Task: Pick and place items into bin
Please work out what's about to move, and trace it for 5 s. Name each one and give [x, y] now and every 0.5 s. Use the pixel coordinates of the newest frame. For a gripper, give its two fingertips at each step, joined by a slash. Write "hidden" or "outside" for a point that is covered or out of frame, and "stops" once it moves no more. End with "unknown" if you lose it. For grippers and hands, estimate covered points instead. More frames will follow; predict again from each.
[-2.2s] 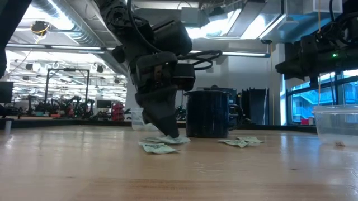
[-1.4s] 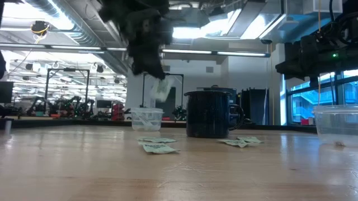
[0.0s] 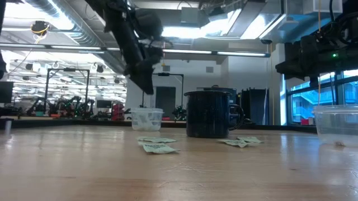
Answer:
pale green packet: [157, 140] [157, 140] [157, 140] [157, 140] [165, 141] [171, 141] [171, 141] [170, 141] [169, 141] [166, 141] [162, 142]
robot's left gripper: [149, 94]/[151, 94] [158, 61]/[154, 59] [153, 105]/[146, 105] [143, 135]/[137, 137] [147, 138]/[143, 140] [145, 148]/[144, 149] [145, 148]/[144, 149] [148, 147]/[142, 150] [148, 148]/[142, 149] [153, 147]/[143, 150] [145, 149]/[135, 151]

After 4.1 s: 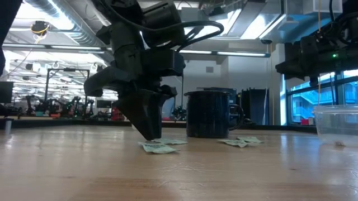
pale green packet: [169, 141] [165, 142] [161, 142] [159, 139] [157, 136] [145, 116] [149, 105] [149, 112] [147, 118] stops
robot's left gripper: [149, 148]/[142, 149] [150, 148]/[140, 150] [141, 149]/[133, 151] [135, 148]/[131, 149] [134, 145]/[134, 145] [134, 112]/[134, 112] [142, 94]/[142, 94] [138, 108]/[138, 108] [139, 103]/[140, 104] [157, 81]/[149, 78] [161, 109]/[142, 112]

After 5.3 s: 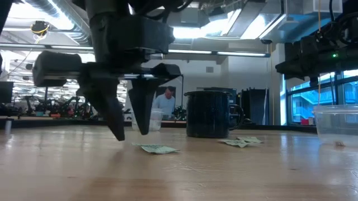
pale green packet: [156, 149] [156, 149] [156, 149] [158, 148] [163, 147] [161, 145] [133, 139] [127, 138] stops
robot's left gripper: [144, 132]/[124, 137] [144, 138]/[122, 145] [146, 146]/[125, 155] [146, 150]/[133, 156] [140, 154]/[138, 155] [143, 142]/[143, 143] [143, 85]/[143, 85] [143, 78]/[141, 78] [136, 102]/[124, 106] [126, 126]/[115, 132] [121, 136]/[115, 140]

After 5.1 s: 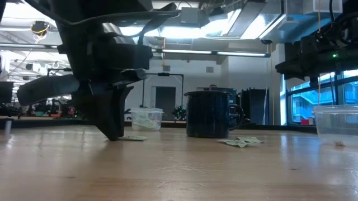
pale green packet: [127, 138] [129, 138] [132, 126] [141, 98] [149, 97] [149, 110] [149, 117] [148, 121] stops
robot's left gripper: [121, 136]/[116, 139] [118, 140]/[117, 141] [121, 123]/[121, 123] [130, 89]/[130, 89] [144, 91]/[144, 91] [143, 109]/[142, 110] [145, 82]/[144, 83] [130, 54]/[131, 52] [116, 60]/[117, 58] [115, 62]/[116, 60] [115, 64]/[116, 62]
robot's right gripper: [277, 71]/[279, 75] [277, 71]/[279, 75] [277, 71]/[279, 75] [277, 71]/[279, 75] [277, 71]/[279, 75] [277, 71]/[279, 75] [277, 71]/[279, 75] [277, 60]/[277, 63] [275, 46]/[275, 51] [267, 80]/[269, 86] [248, 94]/[251, 99]

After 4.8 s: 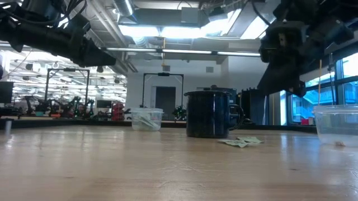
robot's left gripper: [115, 63]/[116, 62] [114, 66]/[115, 65] [113, 68]/[114, 67] [114, 67]/[115, 66] [113, 58]/[114, 55] [106, 40]/[107, 37] stops
robot's right gripper: [258, 89]/[260, 95] [243, 104]/[248, 109] [253, 117]/[257, 121] [249, 116]/[256, 122] [251, 128]/[259, 134] [245, 140]/[253, 146] [253, 146]/[257, 149] [257, 148]/[260, 150] [261, 150]/[261, 150] [255, 139]/[255, 139] [251, 128]/[251, 128]

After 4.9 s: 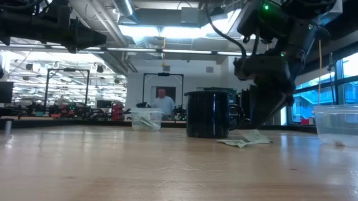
pale green packet: [255, 137] [254, 138] [253, 140] [253, 140] [253, 140] [255, 141] [260, 141] stops
robot's right gripper: [252, 131]/[252, 131] [247, 120]/[247, 120] [246, 119]/[250, 122] [243, 131]/[252, 135] [247, 148]/[256, 150] [251, 151]/[254, 151] [249, 141]/[249, 141] [245, 127]/[245, 127] [245, 125]/[251, 129] [242, 123]/[249, 128] [246, 130]/[256, 136]

